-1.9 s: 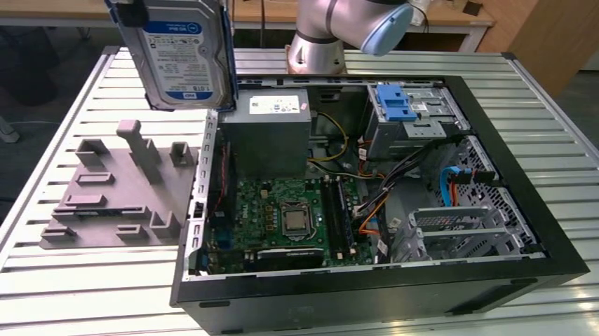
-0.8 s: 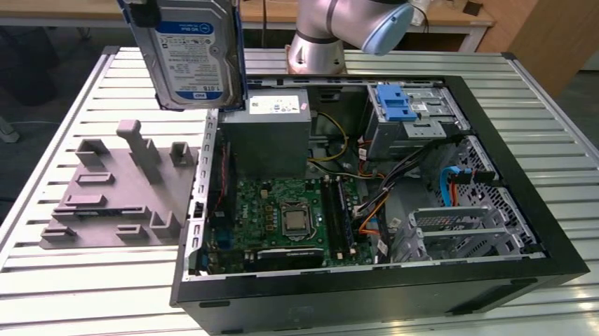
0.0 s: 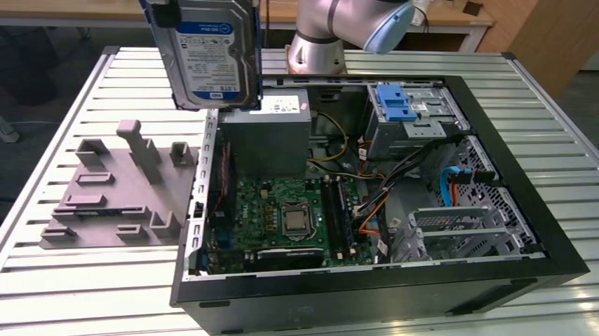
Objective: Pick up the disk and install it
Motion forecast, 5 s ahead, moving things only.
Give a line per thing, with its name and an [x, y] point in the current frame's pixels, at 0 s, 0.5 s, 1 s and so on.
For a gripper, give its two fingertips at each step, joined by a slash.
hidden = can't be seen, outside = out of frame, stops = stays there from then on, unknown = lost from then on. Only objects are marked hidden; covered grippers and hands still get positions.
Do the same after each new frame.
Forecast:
hard disk in blue caddy: [209, 50] [220, 51] [231, 51] [241, 52] [252, 52] [269, 53] [283, 55] [296, 56] [310, 56] [324, 57] [332, 58]
black two-finger gripper: [168, 25]/[171, 20] [180, 27]/[183, 21] [193, 28]/[195, 22] [205, 29]/[207, 23] [217, 31]/[219, 24] [234, 32]/[235, 25] [250, 33]/[252, 27] [265, 34]/[266, 28] [280, 35]/[281, 29] [296, 37]/[296, 30] [304, 38]/[304, 31]

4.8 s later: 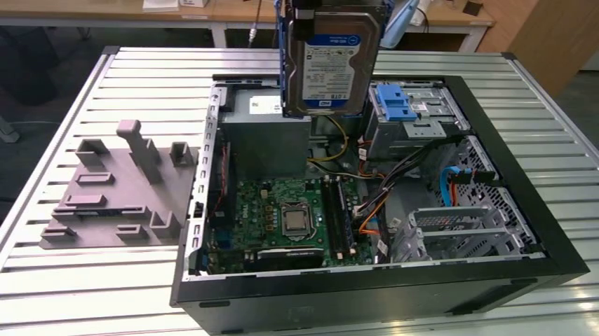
hard disk in blue caddy: [331, 58] [332, 58] [333, 58] [333, 58] [338, 63] [344, 68] [349, 73] [354, 80] [358, 90] [367, 95] [374, 105]
black two-finger gripper: [303, 37]/[303, 31] [305, 38]/[305, 31] [305, 38]/[305, 32] [306, 38]/[306, 32] [311, 44]/[311, 37] [316, 49]/[315, 42] [321, 55]/[320, 47] [326, 62]/[325, 54] [330, 72]/[329, 63] [339, 77]/[338, 69] [347, 89]/[345, 80]

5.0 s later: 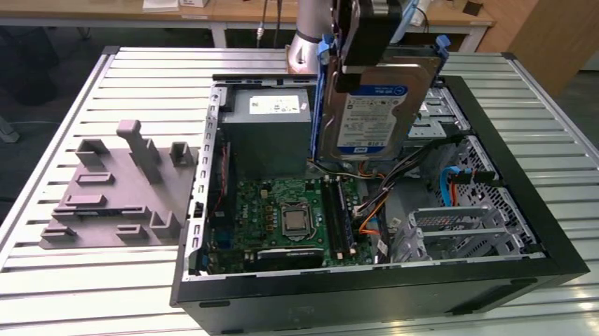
hard disk in blue caddy: [374, 105] [380, 116] [387, 126] [395, 135] [405, 146] [414, 154] [422, 160] [424, 160] [430, 163] [441, 165] [452, 168]
black two-finger gripper: [347, 89]/[345, 80] [351, 101]/[349, 92] [358, 113]/[356, 104] [368, 125]/[365, 115] [379, 137]/[376, 126] [389, 147]/[386, 135] [396, 153]/[393, 141] [399, 155]/[395, 143] [406, 158]/[402, 146] [418, 161]/[414, 149] [431, 164]/[426, 152]

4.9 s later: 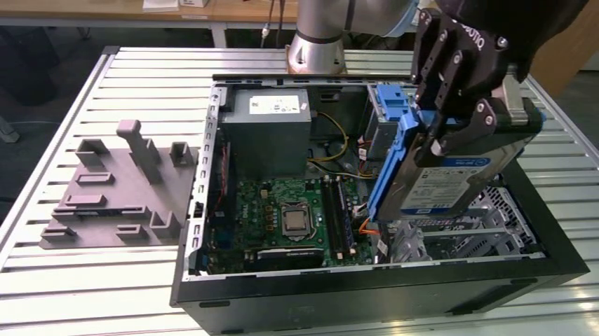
hard disk in blue caddy: [450, 167] [459, 171] [467, 173] [472, 173] [475, 173] [479, 173] [485, 173] [488, 173] [491, 173] [495, 173] [498, 173]
black two-finger gripper: [429, 163]/[424, 151] [439, 167]/[434, 155] [449, 170]/[445, 157] [454, 171]/[449, 158] [458, 171]/[453, 158] [462, 171]/[457, 158] [469, 171]/[464, 158] [473, 171]/[467, 158] [475, 171]/[470, 158] [480, 171]/[475, 158] [485, 172]/[479, 158]

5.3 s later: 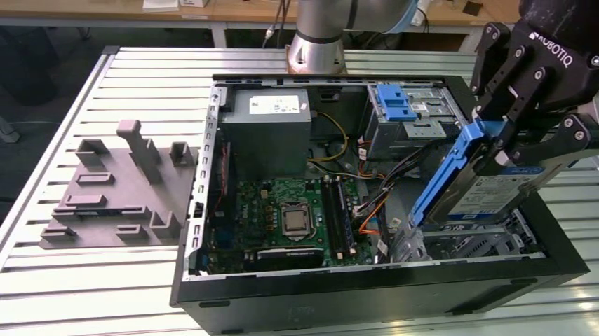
hard disk in blue caddy: [501, 174] [503, 174] [503, 175] [502, 177] [501, 179] [500, 181] [497, 184] [495, 187] [492, 190] [491, 193] [489, 195]
black two-finger gripper: [488, 172]/[482, 159] [491, 172]/[485, 159] [491, 173]/[486, 160] [491, 175]/[485, 162] [490, 177]/[484, 164] [488, 180]/[482, 167] [485, 184]/[479, 171] [482, 187]/[476, 174] [479, 190]/[474, 177] [477, 193]/[472, 179] [476, 195]/[470, 182]

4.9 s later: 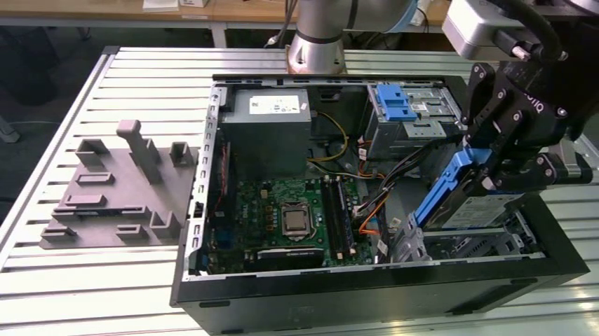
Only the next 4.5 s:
hard disk in blue caddy: [490, 194] [487, 196] [485, 199] [484, 202] [482, 204] [480, 206] [479, 208] [477, 211] [475, 213] [473, 216]
black two-finger gripper: [476, 194]/[471, 181] [474, 196]/[468, 184] [472, 199]/[466, 187] [469, 202]/[464, 189] [467, 204]/[462, 192] [464, 206]/[460, 194] [462, 209]/[458, 197] [461, 211]/[456, 199] [459, 214]/[454, 202] [456, 217]/[451, 204]

